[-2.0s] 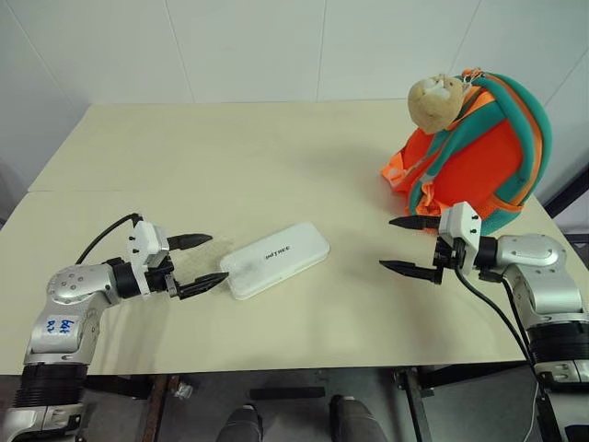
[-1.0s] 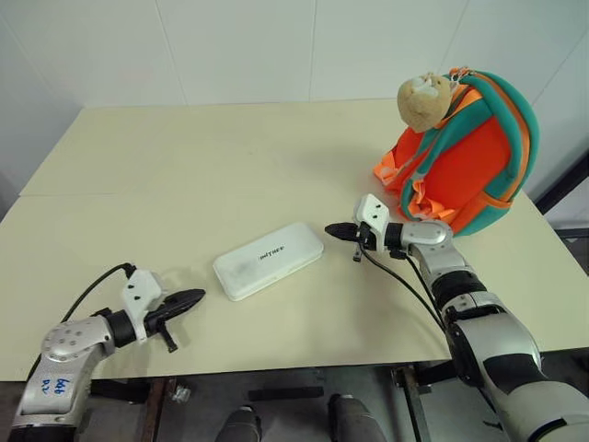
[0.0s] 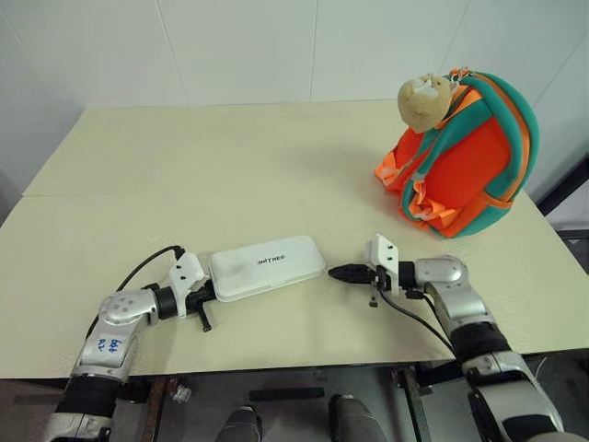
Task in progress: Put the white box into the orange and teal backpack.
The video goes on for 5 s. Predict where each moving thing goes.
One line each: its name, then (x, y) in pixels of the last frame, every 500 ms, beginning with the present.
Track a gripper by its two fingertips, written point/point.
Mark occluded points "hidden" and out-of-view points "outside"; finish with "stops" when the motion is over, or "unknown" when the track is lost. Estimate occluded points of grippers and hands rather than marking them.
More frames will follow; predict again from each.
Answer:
white box: (267, 268) (265, 268) (265, 268) (273, 265) (283, 269) (294, 272) (297, 272) (297, 272) (291, 274) (285, 271) (294, 264)
orange and teal backpack: (464, 155) (459, 155) (459, 155) (466, 156) (474, 158) stops
beige plush zipper charm: (425, 101) (419, 102) (421, 102) (428, 103) (434, 105) stops
left gripper: (234, 281)/(235, 285) (204, 283)/(206, 285) (211, 285)/(212, 288) (218, 278)/(219, 281) (226, 266)/(227, 270) (237, 274)/(238, 279) (202, 262)/(220, 276) (222, 263)/(235, 251) (241, 274)/(256, 255) (248, 275)/(261, 259) (256, 267)/(269, 257)
right gripper: (329, 271)/(328, 274) (334, 266)/(333, 269) (322, 256)/(322, 259) (329, 262)/(329, 265) (339, 282)/(339, 285) (352, 276)/(352, 287) (370, 265)/(366, 301) (358, 270)/(354, 306) (346, 271)/(341, 307) (341, 264)/(333, 300) (351, 258)/(340, 292)

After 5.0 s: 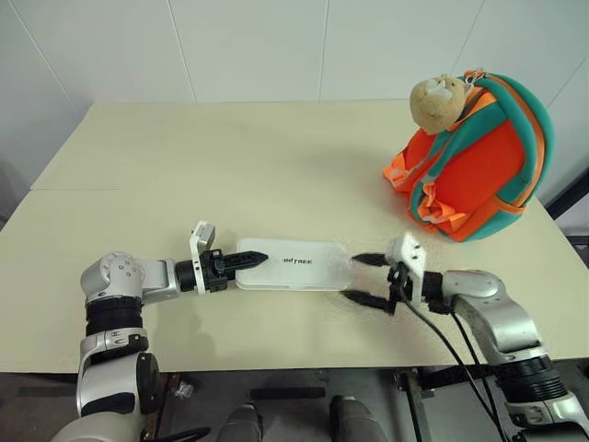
white box: (294, 264) (285, 257) (280, 256) (253, 239) (210, 225) (198, 218) (220, 214) (242, 209) (286, 202) hidden hidden
orange and teal backpack: (478, 158) (478, 158) (471, 156) (450, 151) (365, 183) (357, 213) (358, 216) (358, 219) (359, 221) (360, 219) (355, 221)
beige plush zipper charm: (437, 104) (437, 104) (431, 102) (404, 90) (301, 162) (306, 204) (308, 212) (310, 220) (314, 227) (307, 219) (301, 225)
left gripper: (256, 267)/(269, 257) (251, 259)/(262, 251) (247, 259)/(256, 251) (225, 248)/(233, 239) (188, 234)/(193, 226) (173, 233)/(179, 224) (195, 219)/(202, 221) (217, 205)/(225, 218) (260, 192)/(270, 213) (329, 202)/(335, 222) (260, 187)/(262, 232)
right gripper: (351, 258)/(340, 292) (422, 189)/(412, 194) (417, 154)/(407, 153) (389, 147)/(382, 146) (330, 218)/(325, 219) (341, 249)/(337, 252) (339, 253)/(335, 256) (337, 257)/(332, 260) (334, 260)/(329, 263) (328, 256)/(324, 260) (327, 260)/(323, 263)

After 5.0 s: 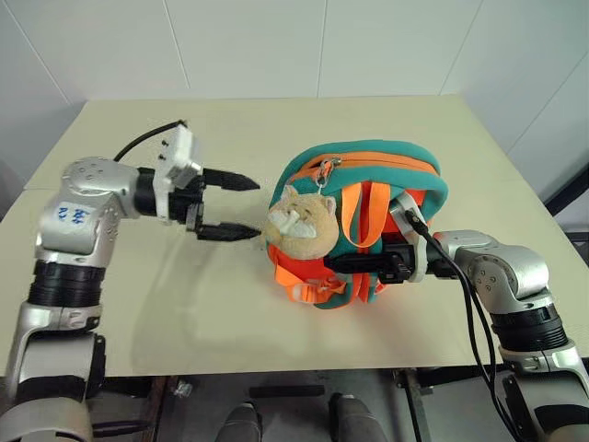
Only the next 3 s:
orange and teal backpack: (355, 221) (353, 223) (353, 223) (350, 223) (336, 227) (353, 224) (356, 220)
beige plush zipper charm: (301, 225) (302, 228) (306, 230) (238, 192) (246, 251) (255, 229) (247, 228)
left gripper: (260, 187)/(262, 232) (292, 183)/(297, 240) (298, 203)/(308, 235) (225, 169)/(237, 188) (236, 240)/(247, 251) (247, 218)/(260, 228) (219, 217)/(236, 250)
right gripper: (327, 260)/(323, 263) (327, 261)/(323, 264) (326, 261)/(322, 264) (325, 263)/(321, 267) (327, 266)/(322, 270) (326, 262)/(322, 265) (375, 233)/(362, 264)

